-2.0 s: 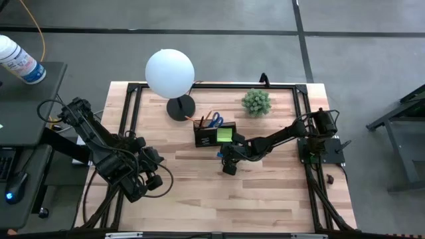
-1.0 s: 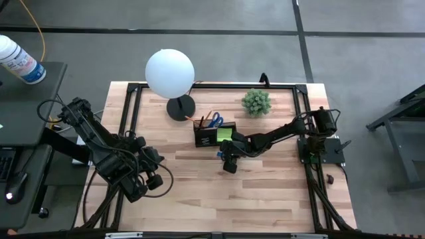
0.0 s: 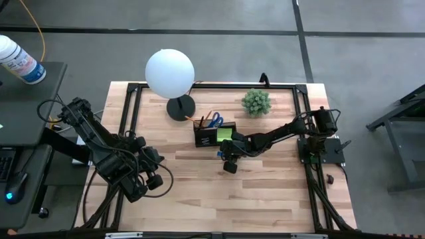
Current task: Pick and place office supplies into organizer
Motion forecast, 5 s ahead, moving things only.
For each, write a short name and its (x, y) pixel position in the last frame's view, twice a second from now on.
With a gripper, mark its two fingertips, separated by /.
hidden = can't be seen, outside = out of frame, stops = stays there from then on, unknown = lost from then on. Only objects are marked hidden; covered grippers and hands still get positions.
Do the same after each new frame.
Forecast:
blue paper clips: (220, 154) (214, 157) (207, 144) (203, 138) (203, 140) stops
robot's left gripper: (164, 158)/(164, 158) (164, 158)/(164, 158) (164, 158)/(164, 158) (164, 158)/(164, 158) (164, 158)/(164, 158) (164, 159)/(165, 159) (164, 159)/(164, 159) (165, 158)/(165, 158) (177, 152)/(177, 152) (202, 142)/(202, 142) (204, 133)/(205, 133)
robot's right gripper: (223, 158)/(224, 155) (218, 159)/(218, 156) (209, 146)/(210, 143) (206, 141)/(207, 138) (207, 140)/(208, 137) (208, 142)/(210, 136) (212, 150)/(212, 148) (229, 146)/(229, 146) (249, 144)/(249, 144) (258, 138)/(258, 138) (264, 145)/(264, 145)

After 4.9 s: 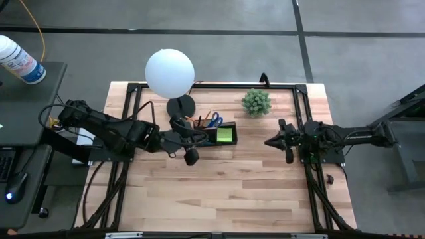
robot's left gripper: (204, 135)/(204, 135) (206, 129)/(206, 129) (206, 126)/(206, 126) (208, 129)/(208, 129) (209, 128)/(209, 128) (208, 127)/(208, 127) (200, 131)/(200, 131) (183, 130)/(183, 130) (173, 133)/(173, 133) stops

